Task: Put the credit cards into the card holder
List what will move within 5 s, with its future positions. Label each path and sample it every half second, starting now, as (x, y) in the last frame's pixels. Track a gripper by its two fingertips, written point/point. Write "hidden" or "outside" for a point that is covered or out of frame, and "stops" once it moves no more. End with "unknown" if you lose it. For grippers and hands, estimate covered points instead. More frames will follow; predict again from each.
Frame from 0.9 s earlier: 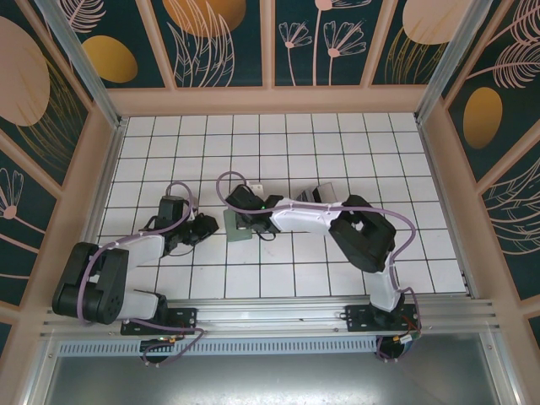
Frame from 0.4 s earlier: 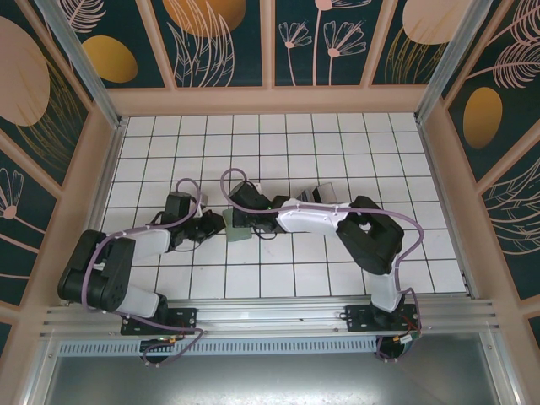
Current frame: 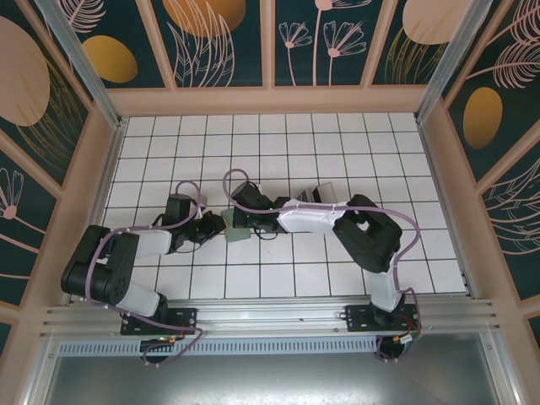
green card holder: (236, 224) (236, 224) (236, 224) (236, 225) (237, 225) (237, 225) (241, 223) (247, 223) stops
robot's left gripper: (226, 226)/(227, 225) (226, 226)/(227, 225) (226, 226)/(227, 225) (226, 226)/(227, 226) (226, 226)/(226, 226) (225, 226)/(226, 225) (223, 221)/(225, 218) (192, 183)/(212, 169) (142, 184)/(169, 167) (148, 207)/(180, 203) (144, 193)/(175, 188)
robot's right gripper: (241, 216)/(241, 216) (238, 216)/(239, 216) (239, 216)/(239, 216) (237, 217)/(237, 217) (237, 218)/(237, 218) (238, 221)/(238, 221) (241, 217)/(241, 217) (247, 193)/(260, 184) (343, 162)/(379, 160) (371, 194)/(404, 202) (384, 189)/(415, 197)

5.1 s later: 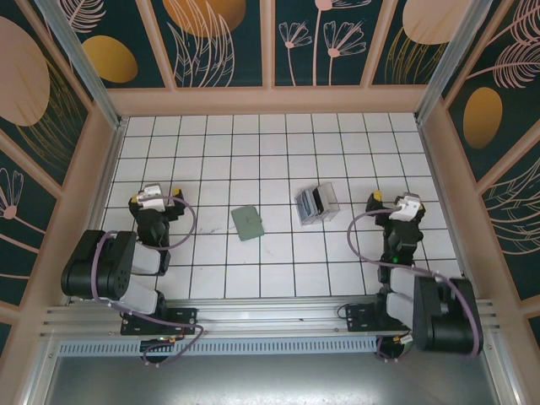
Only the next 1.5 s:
robot's right gripper: (380, 191)/(411, 198) (377, 186)/(406, 193) (367, 182)/(395, 187) (367, 181)/(395, 186)

